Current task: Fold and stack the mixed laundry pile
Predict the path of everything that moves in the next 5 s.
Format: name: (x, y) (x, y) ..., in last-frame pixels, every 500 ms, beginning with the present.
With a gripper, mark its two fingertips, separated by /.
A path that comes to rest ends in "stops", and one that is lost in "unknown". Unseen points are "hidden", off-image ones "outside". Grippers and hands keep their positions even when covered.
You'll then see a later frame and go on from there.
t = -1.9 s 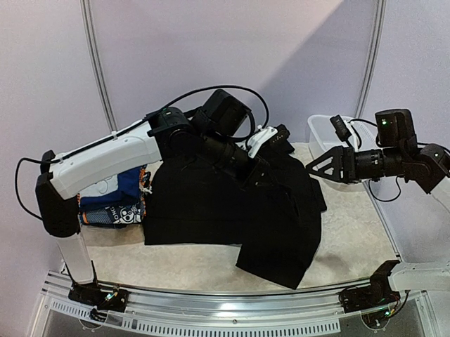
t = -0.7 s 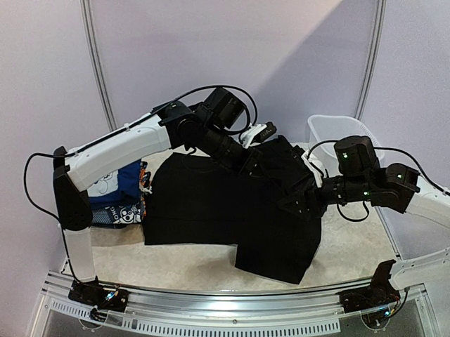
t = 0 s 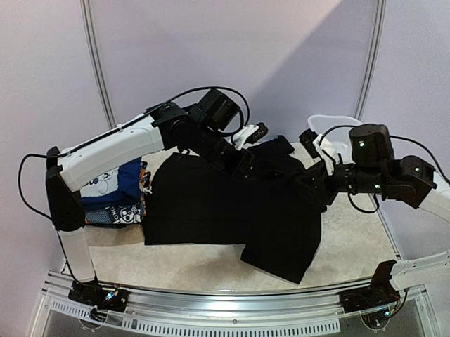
black long-sleeved shirt: (240, 205) (246, 199) (251, 198) (261, 197) (264, 198) (264, 199) (259, 198) (258, 198) (257, 198) (258, 197) (258, 194)
robot's left gripper: (252, 176)/(260, 180) (202, 181)/(218, 191) (214, 204)/(227, 210) (237, 210)/(250, 215) (267, 219)/(279, 222) (227, 183)/(243, 194) (166, 215)/(176, 232) (170, 239)/(175, 256) (176, 253)/(179, 267) (181, 258)/(181, 259) (183, 250)/(183, 250)
robot's right gripper: (296, 178)/(296, 178) (338, 156)/(339, 155) (355, 158)/(355, 158) (373, 151)/(373, 151) (385, 144)/(385, 144) (383, 146)/(383, 146) (367, 128)/(368, 127) (360, 124)/(361, 124) (359, 125)/(359, 125) (359, 124)/(359, 124) (362, 112)/(362, 112)

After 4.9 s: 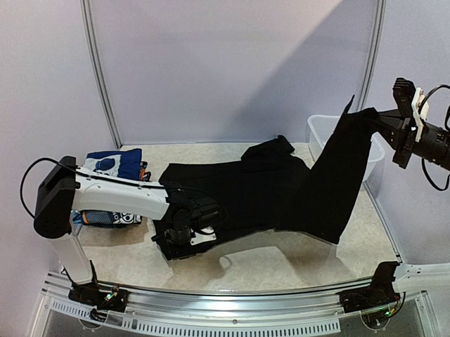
black long-sleeved shirt: (258, 194) (258, 188) (255, 178) (252, 178) (247, 179) (243, 176) (240, 178) (238, 182) stops
robot's left gripper: (182, 252)/(182, 253) (183, 232)/(183, 232) (178, 221)/(178, 222) (177, 220)/(177, 221) (175, 218)/(175, 219) (170, 205)/(170, 206) (164, 189)/(178, 202) (175, 146)/(198, 155) (209, 103)/(228, 117) (226, 115)/(241, 128) (244, 127)/(244, 128)
robot's right gripper: (362, 115)/(363, 115) (338, 103)/(338, 103) (315, 81)/(315, 81) (296, 70)/(296, 70) (280, 72)/(280, 72) (276, 70)/(276, 70) (272, 74)/(272, 74) (265, 98)/(265, 98) (257, 114)/(257, 114) (254, 119)/(255, 119) (253, 118)/(253, 118)

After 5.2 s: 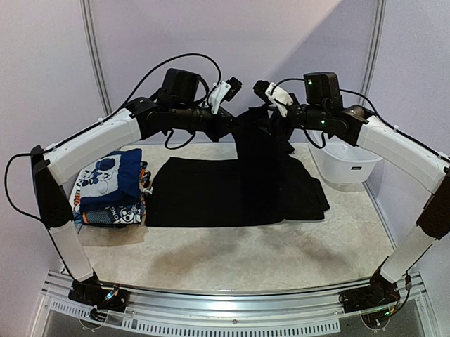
black long-sleeved shirt: (237, 184) (237, 179) (238, 175) (238, 175) (240, 176) (243, 179) (244, 181) (245, 185) stops
robot's left gripper: (241, 125)/(241, 125) (231, 102)/(231, 102) (223, 78)/(223, 78) (221, 78)/(221, 78) (220, 80)/(220, 80) (222, 82)/(222, 82) (234, 90)/(234, 90) (243, 99)/(243, 99) (244, 105)/(245, 105) (244, 110)/(244, 110) (241, 108)/(241, 108)
robot's right gripper: (254, 125)/(264, 108) (304, 151)/(326, 147) (323, 199)/(339, 207) (316, 212)/(324, 220) (318, 210)/(318, 210) (331, 197)/(331, 197) (333, 206)/(341, 209) (327, 167)/(339, 168) (284, 153)/(294, 137) (255, 143)/(267, 121) (255, 126)/(262, 117)

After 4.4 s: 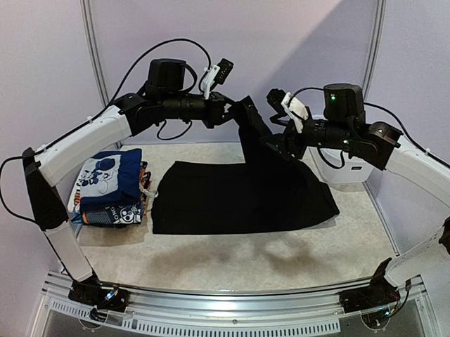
robot's left gripper: (244, 110)/(244, 110) (241, 108)/(241, 108) (241, 112)/(241, 112) (236, 115)/(237, 116) (211, 123)/(228, 133) (187, 135)/(205, 142) (175, 154)/(193, 157) (165, 177)/(183, 170) (163, 183)/(178, 173) (160, 185)/(175, 176) (158, 185)/(174, 176)
robot's right gripper: (259, 141)/(270, 121) (252, 133)/(260, 121) (263, 118)/(264, 117) (258, 116)/(258, 115) (261, 112)/(261, 112) (241, 143)/(241, 143) (223, 175)/(224, 175) (211, 187)/(211, 187) (199, 194)/(200, 194) (191, 195)/(191, 195) (188, 205)/(188, 205)

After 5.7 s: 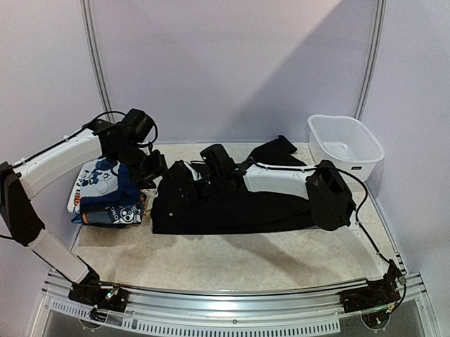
black long-sleeved shirt: (243, 194) (243, 194) (243, 194) (243, 194) (244, 198) (248, 211) (253, 221) stops
robot's left gripper: (156, 186)/(171, 178) (162, 188)/(176, 184) (179, 200)/(192, 200) (181, 211)/(193, 212) (178, 225)/(190, 226) (175, 244)/(188, 248) (171, 233)/(184, 238) (161, 179)/(177, 183) (167, 163)/(183, 167) (177, 163)/(190, 166) (173, 174)/(183, 178)
robot's right gripper: (170, 201)/(179, 203) (222, 184)/(232, 185) (277, 198)/(282, 197) (288, 209)/(292, 208) (290, 214)/(293, 213) (296, 231)/(299, 231) (306, 234)/(310, 233) (298, 181)/(303, 181) (300, 167)/(306, 167) (300, 169)/(307, 169) (300, 176)/(308, 176)

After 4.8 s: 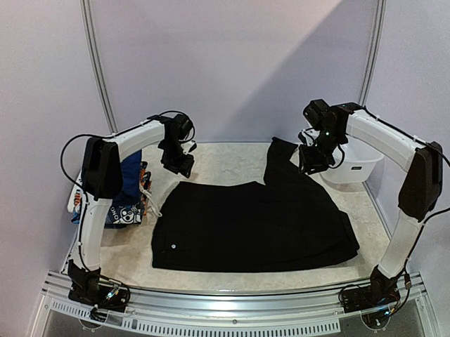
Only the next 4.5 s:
robot's left gripper: (177, 173)/(187, 176) (172, 180)/(181, 184) (175, 184)/(183, 187) (179, 183)/(183, 184) (180, 185)/(181, 185) (173, 185)/(173, 185) (171, 189)/(172, 189) stops
robot's right gripper: (300, 173)/(308, 173) (301, 176)/(310, 177) (301, 179)/(310, 179) (300, 178)/(309, 179) (285, 156)/(298, 159) (275, 155)/(288, 158) (277, 149)/(290, 152) (277, 149)/(288, 154) (275, 154)/(278, 155) (274, 158)/(274, 158)

